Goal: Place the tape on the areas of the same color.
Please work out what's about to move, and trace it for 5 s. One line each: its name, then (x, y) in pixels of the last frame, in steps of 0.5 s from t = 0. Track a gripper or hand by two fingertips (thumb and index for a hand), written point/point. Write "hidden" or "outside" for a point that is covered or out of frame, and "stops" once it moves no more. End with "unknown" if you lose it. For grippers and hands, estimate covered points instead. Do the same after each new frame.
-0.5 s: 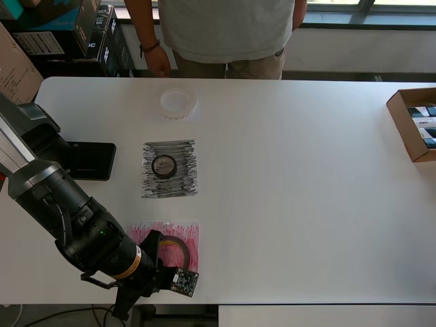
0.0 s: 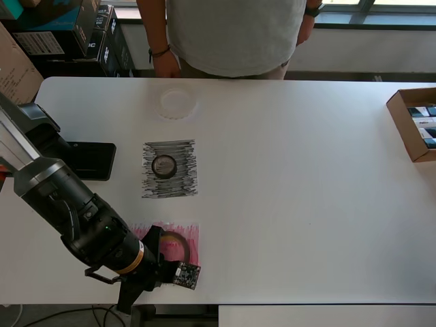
hand on the left: (178, 79)/(171, 82) (181, 76)/(173, 80) (184, 74)/(175, 77) (187, 73)/(178, 76) (189, 70)/(180, 73) (194, 64)/(184, 67) (200, 64)/(190, 68) (200, 64)/(191, 69) (200, 65)/(191, 70) (200, 67)/(192, 72) (201, 69)/(192, 74)
hand on the right: (294, 45)/(290, 50) (303, 56)/(299, 62) (311, 68)/(309, 74) (317, 75)/(314, 82) stops
robot's right gripper: (160, 275)/(159, 281) (162, 265)/(160, 270) (158, 267)/(157, 272) (158, 265)/(154, 278) (169, 276)/(163, 295) (209, 187)/(210, 204) (188, 80)/(192, 84) (142, 71)/(142, 71) (104, 81)/(104, 81) (87, 88)/(87, 88) (92, 92)/(92, 92)

